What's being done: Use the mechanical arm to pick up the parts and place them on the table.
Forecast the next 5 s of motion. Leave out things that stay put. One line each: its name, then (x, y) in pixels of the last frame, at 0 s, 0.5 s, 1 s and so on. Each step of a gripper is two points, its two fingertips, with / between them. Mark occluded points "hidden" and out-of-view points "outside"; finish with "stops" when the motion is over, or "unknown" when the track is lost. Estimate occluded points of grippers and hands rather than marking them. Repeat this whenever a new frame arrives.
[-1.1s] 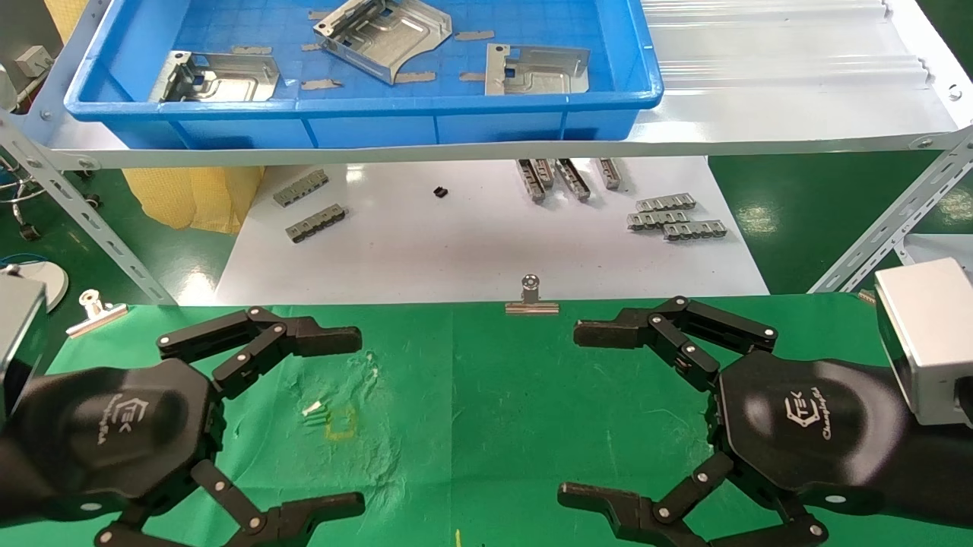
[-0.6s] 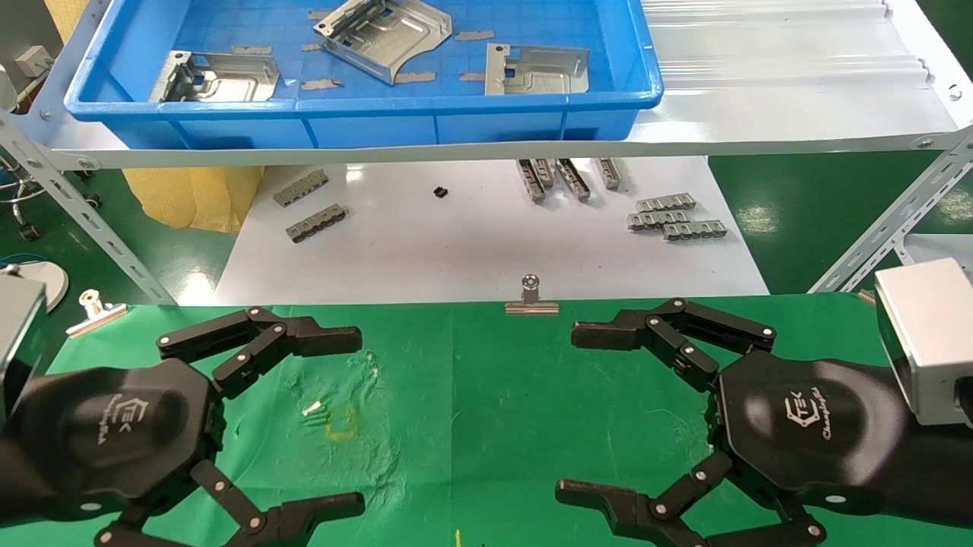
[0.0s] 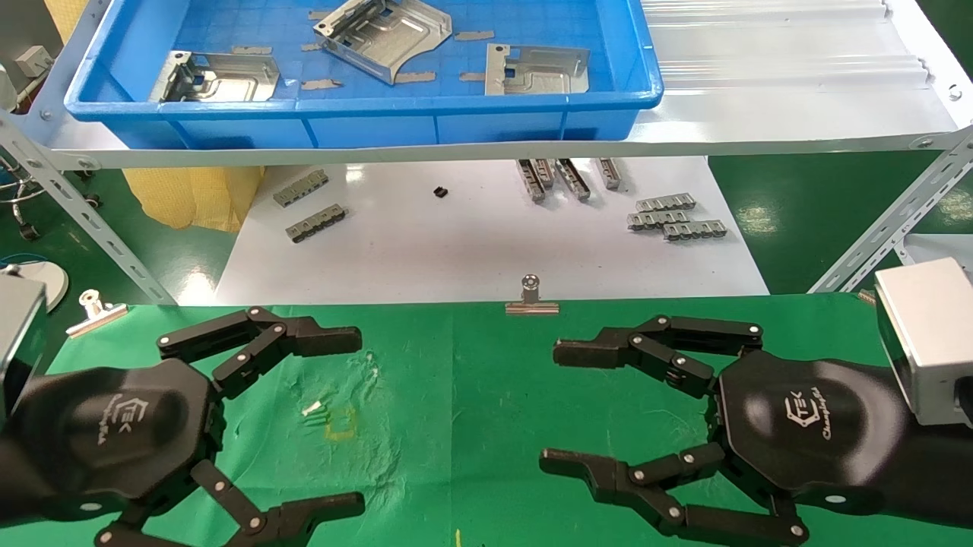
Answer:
stamped silver metal plate: (385, 33) (385, 33) (385, 33) (385, 33) (385, 33) (385, 33) (384, 31) (382, 18) (377, 19) (379, 112) (380, 205)
robot's left gripper: (380, 489)/(375, 353) (380, 489)/(375, 353) (390, 372)/(378, 253) (396, 36)/outside (386, 10)/outside (394, 21)/outside (382, 19)/(353, 4) outside outside (414, 35)/(409, 22) (388, 197)/(387, 184)
robot's right gripper: (634, 439)/(632, 352) (623, 409)/(623, 375) (621, 396)/(621, 387) (621, 395)/(621, 388) (621, 395)/(621, 388) (622, 404)/(622, 380) (629, 429)/(628, 359) (644, 455)/(640, 342) (651, 464)/(645, 337) stops

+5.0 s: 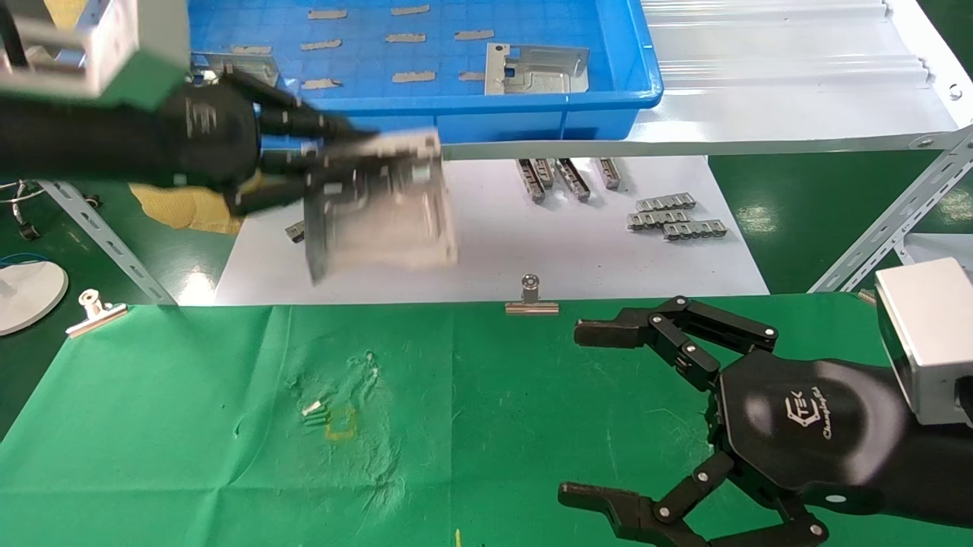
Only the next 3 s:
stamped silver metal plate: (380, 205) (347, 371) (339, 404) stops
robot's left gripper: (388, 197)/(387, 184) (364, 351)/(365, 340) (360, 370)/(360, 360) (373, 366)/(372, 342) (373, 368)/(366, 320) (380, 365)/(366, 298) (382, 365)/(366, 289)

